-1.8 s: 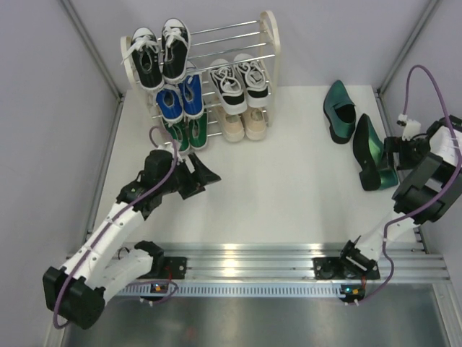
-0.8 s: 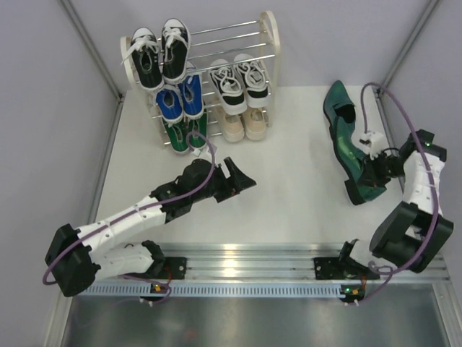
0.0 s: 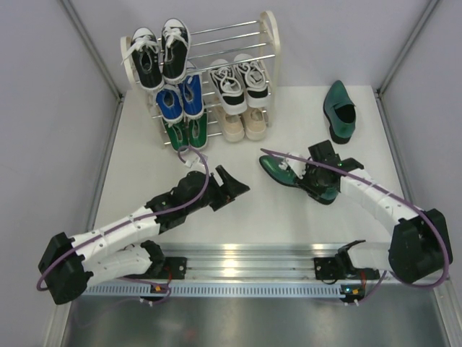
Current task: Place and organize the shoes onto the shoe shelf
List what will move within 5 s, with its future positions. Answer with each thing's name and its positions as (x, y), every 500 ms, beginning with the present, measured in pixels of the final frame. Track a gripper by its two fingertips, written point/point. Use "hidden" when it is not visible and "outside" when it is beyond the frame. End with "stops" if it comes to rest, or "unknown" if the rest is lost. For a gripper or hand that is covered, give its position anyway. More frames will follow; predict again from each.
green leather loafer: (300, 178) (300, 178) (300, 178) (300, 178) (293, 164) (283, 148) (275, 156) (273, 162) (260, 163) (254, 162) (254, 158)
robot's left gripper: (234, 198)/(248, 188) (234, 198)/(248, 188) (230, 196)/(244, 187) (231, 197)/(244, 187) (245, 187)/(257, 177) (260, 160)/(272, 153) (243, 149)/(256, 140) (246, 147)/(250, 144) (231, 152)/(235, 149) (226, 149)/(229, 146) (228, 148)/(231, 143)
robot's right gripper: (309, 192)/(313, 184) (305, 185)/(314, 160) (319, 182)/(327, 166) (316, 173)/(318, 171) (311, 160)/(311, 160) (295, 151)/(296, 151) (292, 156)/(292, 156) (290, 162)/(290, 162) (292, 171)/(300, 150) (293, 194)/(296, 169) (291, 182)/(297, 157)

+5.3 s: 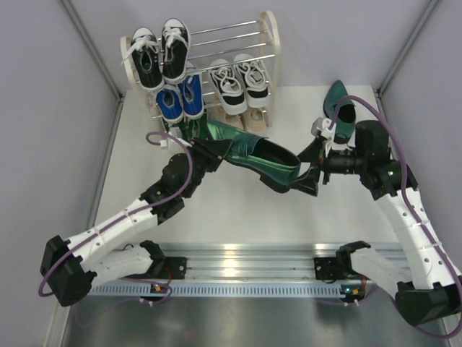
green leather loafer: (255, 155) (257, 148) (258, 145) (256, 143) (253, 135) (254, 111) (252, 72) (248, 39) stops
robot's left gripper: (228, 144)/(231, 140) (232, 139)/(235, 135) (235, 135)/(237, 131) (231, 135)/(235, 123) (224, 132)/(227, 115) (212, 134)/(217, 117) (194, 136)/(196, 122) (189, 152)/(194, 138) (187, 157)/(192, 142) stops
robot's right gripper: (287, 184)/(294, 160) (282, 175)/(292, 153) (280, 168)/(287, 155) (278, 167)/(285, 153) (274, 158)/(279, 148) (273, 142)/(278, 135) (268, 82)/(278, 76) (257, 59)/(273, 53) (252, 56)/(270, 50) (251, 50)/(270, 46) (249, 51)/(271, 46)

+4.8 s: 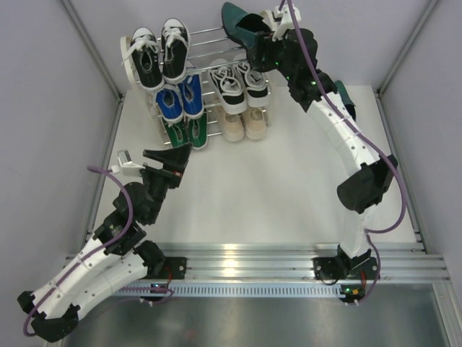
green leather loafer: (339, 112) (339, 112) (339, 112) (339, 112) (339, 112) (336, 113) (325, 138) (309, 147) (296, 153) (287, 154) (268, 166)
robot's left gripper: (186, 159)/(191, 143) (189, 159)/(195, 144) (189, 166)/(198, 151) (202, 181)/(216, 167) (204, 186)/(219, 173) (212, 186)/(228, 173) (241, 178)/(258, 166) (283, 173)/(300, 164) (293, 169)/(310, 162) (286, 174)/(291, 174) (268, 189)/(272, 191)
robot's right gripper: (250, 51)/(270, 46) (253, 38)/(283, 31) (308, 54)/(337, 39) (354, 119)/(375, 121) (349, 114)/(367, 118) (347, 120)/(348, 121) (337, 146)/(337, 147) (323, 159)/(323, 160) (309, 165)/(309, 165) (307, 167)/(312, 164) (304, 185)/(305, 165)

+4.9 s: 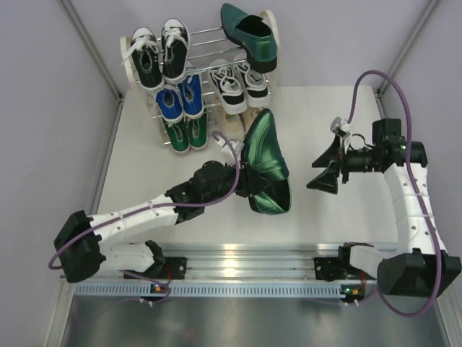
green leather loafer: (266, 163) (274, 175) (279, 179) (280, 175) (284, 175) (288, 168) (291, 161) (290, 159) (289, 162) (271, 161) (260, 90)
robot's left gripper: (265, 181)/(270, 182) (272, 197)/(276, 199) (277, 196)/(280, 198) (278, 196)/(282, 198) (282, 195)/(285, 198) (264, 172)/(277, 182) (255, 161)/(276, 176) (263, 167)/(273, 176) (267, 169)/(267, 169) (244, 172)/(245, 172) (233, 115)/(233, 115)
robot's right gripper: (307, 184)/(312, 165) (297, 177)/(294, 157) (292, 166)/(295, 149) (281, 163)/(286, 149) (280, 159)/(279, 154) (287, 145)/(288, 143) (297, 139)/(300, 139) (297, 142)/(300, 142) (296, 143)/(302, 144) (307, 125)/(318, 124) (334, 119)/(348, 120)

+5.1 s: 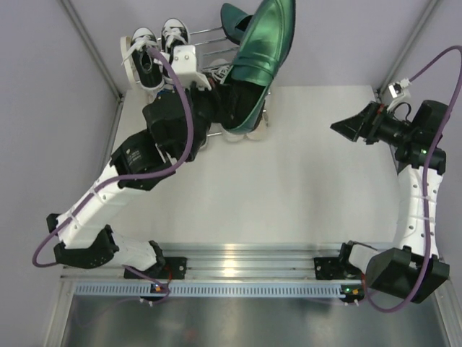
green leather loafer: (258, 61) (227, 33) (218, 31) (216, 34) (218, 36) (220, 39) (220, 43) stops
robot's left gripper: (227, 85)/(227, 85) (212, 50)/(212, 50) (202, 45)/(202, 45) (209, 54)/(209, 54) (207, 54)/(208, 53) (206, 53)/(210, 45) (206, 53)/(214, 34) (199, 43)/(212, 20) (140, 89)/(164, 74) (143, 168)/(165, 157) (143, 191)/(164, 178)
robot's right gripper: (333, 124)/(346, 126) (333, 130)/(348, 132) (334, 134)/(349, 137) (335, 135)/(349, 139) (335, 136)/(350, 139) (335, 137)/(350, 141) (336, 137)/(351, 141) (337, 139)/(354, 139) (351, 133)/(375, 125) (357, 142)/(384, 136) (367, 147)/(397, 148)

